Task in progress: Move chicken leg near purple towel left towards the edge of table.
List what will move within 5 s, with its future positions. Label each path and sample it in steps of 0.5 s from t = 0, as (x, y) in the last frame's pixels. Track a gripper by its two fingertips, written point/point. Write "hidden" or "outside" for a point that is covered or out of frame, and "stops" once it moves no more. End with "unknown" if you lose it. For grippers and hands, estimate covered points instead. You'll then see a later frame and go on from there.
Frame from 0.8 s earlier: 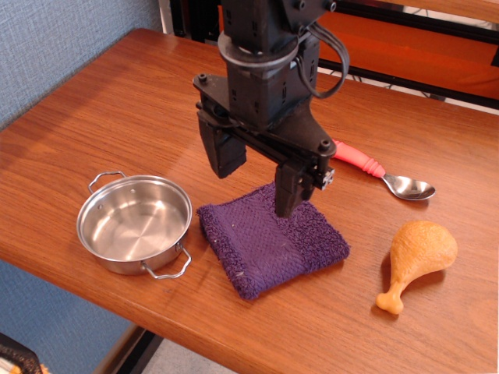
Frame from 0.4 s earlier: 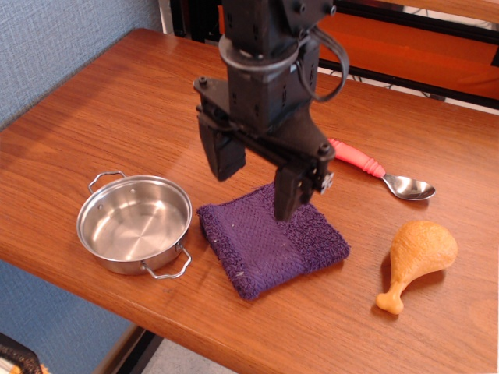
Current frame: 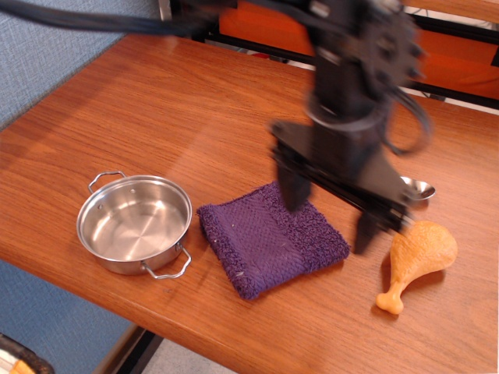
orange toy chicken leg: (418, 259) (418, 259) (419, 259) (412, 242) (400, 214) (388, 185) (307, 143) (215, 117) (158, 104) (126, 101) (113, 99)
black robot gripper: (295, 207)/(361, 251) (354, 249)/(422, 290) (370, 269)/(436, 309) (370, 264)/(428, 298) (359, 240)/(406, 266) (349, 217)/(384, 235) (273, 174)/(303, 189) (188, 150)/(217, 157) (136, 138)/(164, 141) (108, 134)/(135, 135) (94, 129)/(124, 130)

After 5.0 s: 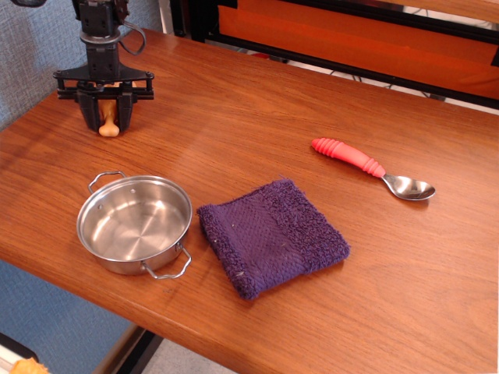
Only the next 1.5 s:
black robot gripper: (94, 129)/(124, 130) (106, 117)/(144, 123) (118, 105)/(164, 116) (167, 101)/(213, 121)

